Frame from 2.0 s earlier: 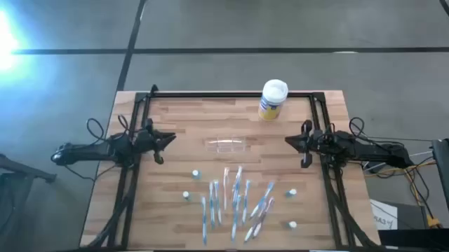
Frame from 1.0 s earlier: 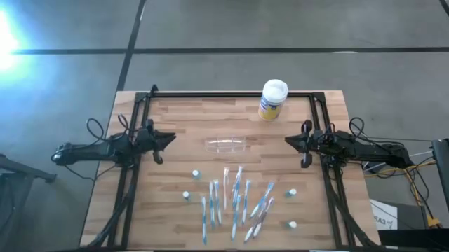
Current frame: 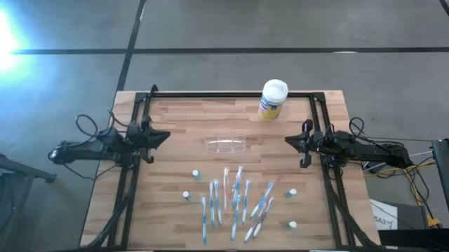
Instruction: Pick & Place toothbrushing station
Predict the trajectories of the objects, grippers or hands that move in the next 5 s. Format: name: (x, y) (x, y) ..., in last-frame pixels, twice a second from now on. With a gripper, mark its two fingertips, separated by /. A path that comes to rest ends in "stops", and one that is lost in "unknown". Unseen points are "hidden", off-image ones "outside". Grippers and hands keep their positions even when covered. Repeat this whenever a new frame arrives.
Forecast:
robot's left gripper: (174, 135)/(174, 135) (187, 127)/(187, 127) (200, 138)/(200, 138) (190, 147)/(195, 154) (192, 160)/(197, 169) (192, 166)/(197, 174) (194, 167)/(199, 176) stops

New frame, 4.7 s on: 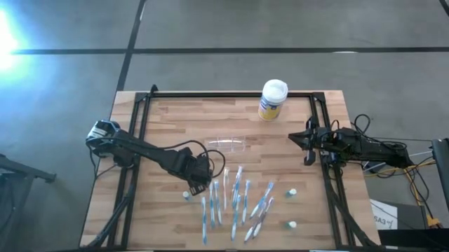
small teal bottle with white cap: hidden hidden hidden (193, 162) (192, 161) (191, 157) (194, 147) (197, 137) (211, 128) (222, 133) hidden
robot's left gripper: (195, 168)/(198, 177) (196, 171)/(197, 175) (198, 166)/(199, 170) (192, 159)/(193, 163) (182, 158)/(183, 161) (182, 152)/(183, 155) (185, 138)/(187, 142) (191, 132)/(192, 136) (211, 122)/(212, 127) (222, 130)/(222, 135) (225, 134)/(225, 138)

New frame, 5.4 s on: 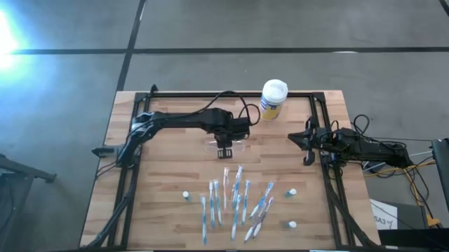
robot's left gripper: (226, 138)/(226, 142) (225, 140)/(225, 144) (225, 139)/(226, 145) (227, 136)/(228, 144) (221, 129)/(223, 138) (215, 126)/(216, 136) (195, 134)/(195, 138) (189, 139)/(189, 139) (186, 146)/(186, 147) (185, 147)/(185, 147) (186, 153)/(186, 153)

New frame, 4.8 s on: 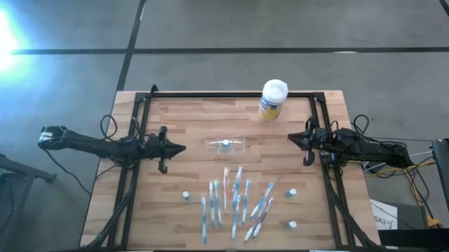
robot's left gripper: (185, 147)/(185, 148) (188, 152)/(188, 152) (190, 164)/(190, 164) (193, 187)/(192, 187) (202, 185)/(199, 189) (198, 196)/(190, 201) (193, 196)/(185, 201) stops

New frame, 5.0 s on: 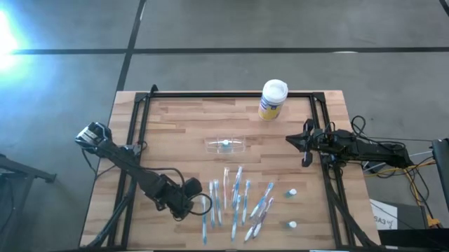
small teal bottle with white cap: hidden hidden hidden hidden hidden hidden hidden hidden (171, 181) (185, 166) (207, 153)
robot's left gripper: (191, 195)/(184, 198) (189, 195)/(185, 198) (191, 197)/(187, 199) (192, 194)/(192, 195) (174, 187)/(174, 190) (156, 184)/(156, 194) (154, 182)/(154, 192) (155, 183)/(155, 189) (157, 180)/(156, 184) (174, 158)/(172, 161) (201, 136)/(199, 138)

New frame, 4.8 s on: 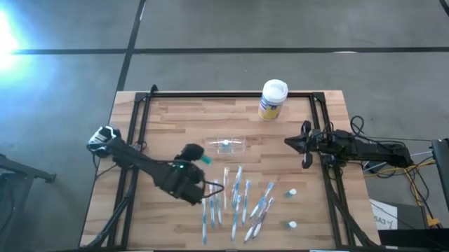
small teal bottle with white cap: (203, 158) (213, 144) (223, 131) (227, 125) (227, 125) (227, 125) (228, 126) (228, 126) (233, 126) (248, 129) (245, 135)
robot's left gripper: (195, 146)/(193, 149) (210, 129)/(208, 131) (214, 120)/(213, 122) (214, 117)/(213, 119) (214, 117)/(213, 119) (215, 118)/(214, 120) (216, 118)/(215, 121) (216, 118)/(215, 121) (212, 120)/(212, 126) (199, 133)/(202, 150) (208, 136)/(212, 153)
robot's right gripper: (284, 142)/(284, 141) (279, 141)/(279, 136) (263, 138)/(264, 124) (240, 137)/(241, 122) (232, 137)/(232, 124) (232, 136)/(233, 124) (233, 133)/(233, 126) (233, 131)/(233, 128) (238, 131)/(238, 127) (255, 133)/(255, 129) (256, 144)/(256, 139)

